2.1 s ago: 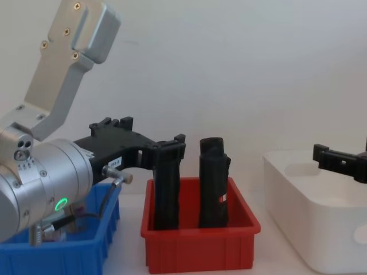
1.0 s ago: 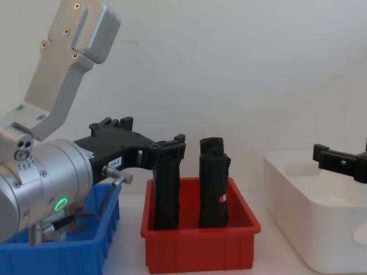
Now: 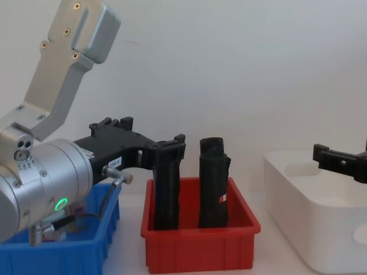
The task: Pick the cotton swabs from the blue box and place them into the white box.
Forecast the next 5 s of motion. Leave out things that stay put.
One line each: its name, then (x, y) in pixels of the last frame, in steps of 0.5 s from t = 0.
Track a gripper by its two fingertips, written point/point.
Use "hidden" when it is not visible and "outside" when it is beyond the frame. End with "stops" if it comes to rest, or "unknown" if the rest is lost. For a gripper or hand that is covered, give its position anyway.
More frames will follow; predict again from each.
cotton swab jar with blue lid: (49, 231) (49, 231) (49, 231) (49, 231) (49, 231) (49, 231) (49, 231) (49, 231) (48, 231) (52, 222) (69, 193)
left gripper: (128, 122)/(181, 139) (128, 122)/(181, 139) (113, 128)/(165, 143) (89, 142)/(140, 155) (64, 160)/(113, 170) (39, 177)/(86, 185) (28, 192)/(74, 199) (21, 206)/(66, 212) (29, 213)/(62, 216) (35, 205)/(65, 207) (52, 173)/(82, 175)

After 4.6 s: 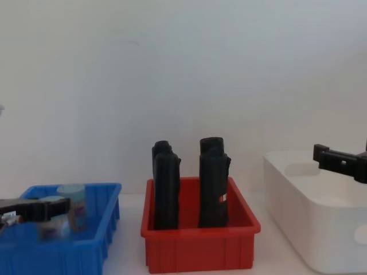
cotton swab jar with blue lid: (53, 219) (72, 187) (91, 154) (119, 141) (149, 132) (161, 128) (164, 128) stops
left gripper: (36, 203)/(67, 205) (55, 165)/(86, 168) (75, 127)/(106, 131) (105, 110)/(134, 114) (137, 99)/(164, 101) (150, 94)/(176, 96) (154, 93)/(180, 95) stops
right gripper: (318, 151)/(366, 141) (318, 151)/(366, 141) (318, 151)/(366, 141) (318, 151)/(366, 141) (318, 151)/(366, 141) (307, 149)/(358, 138) (277, 140)/(325, 128) (230, 132)/(274, 114) (186, 130)/(226, 108) (164, 137)/(204, 112) (163, 140)/(203, 115)

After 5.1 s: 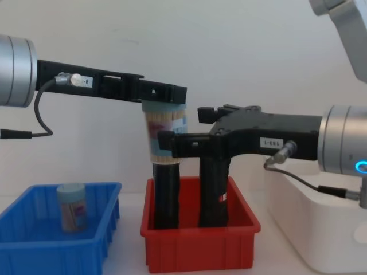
cotton swab jar with blue lid: (165, 128) (165, 128) (163, 126) (162, 124) (176, 120) (218, 116) (278, 114) (329, 128) (352, 151) (357, 178) (361, 209)
left gripper: (155, 92)/(181, 95) (155, 92)/(181, 95) (149, 92)/(183, 95) (142, 91)/(186, 96) (138, 91)/(187, 96) stops
right gripper: (163, 140)/(202, 115) (157, 138)/(197, 113) (153, 135)/(189, 116) (149, 132)/(181, 119) (163, 129)/(195, 117) (204, 125)/(236, 115) (263, 121)/(295, 113) (313, 134)/(346, 127) (336, 156)/(366, 150) (338, 163)/(366, 157) (335, 160)/(366, 155)

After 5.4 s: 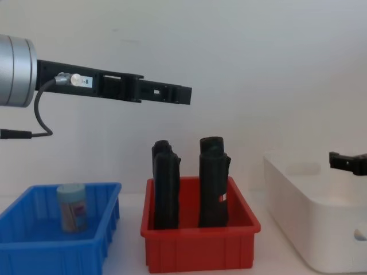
left gripper: (138, 91)/(187, 96) (138, 93)/(187, 100) (137, 100)/(186, 111) (135, 113)/(182, 129) (130, 120)/(181, 137) (128, 122)/(181, 139) stops
right gripper: (333, 158)/(366, 152) (337, 145)/(366, 139) (335, 140)/(366, 133) (327, 148)/(366, 138) (320, 151)/(366, 140) (318, 152)/(366, 141) (317, 152)/(366, 141) (314, 153)/(365, 142) (300, 155)/(348, 143) (271, 154)/(313, 139) (245, 153)/(282, 137)

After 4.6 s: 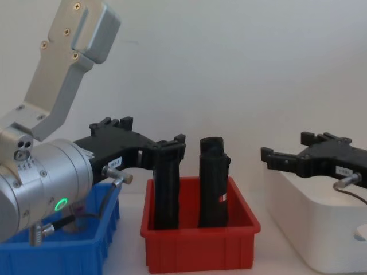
black roll with red label: (214, 200) (214, 200) (214, 200) (214, 199) (215, 199) (216, 197) (218, 172) (229, 138) (265, 126) (302, 113) (308, 148)
right gripper: (265, 154)/(305, 138) (240, 153)/(276, 137) (216, 160)/(251, 143) (211, 164)/(243, 149) (206, 168)/(234, 155) (203, 169)/(228, 158) (217, 149)/(240, 139) (229, 116)/(252, 107) (265, 102)/(291, 94) (302, 88)/(330, 81) (310, 104)/(345, 98)

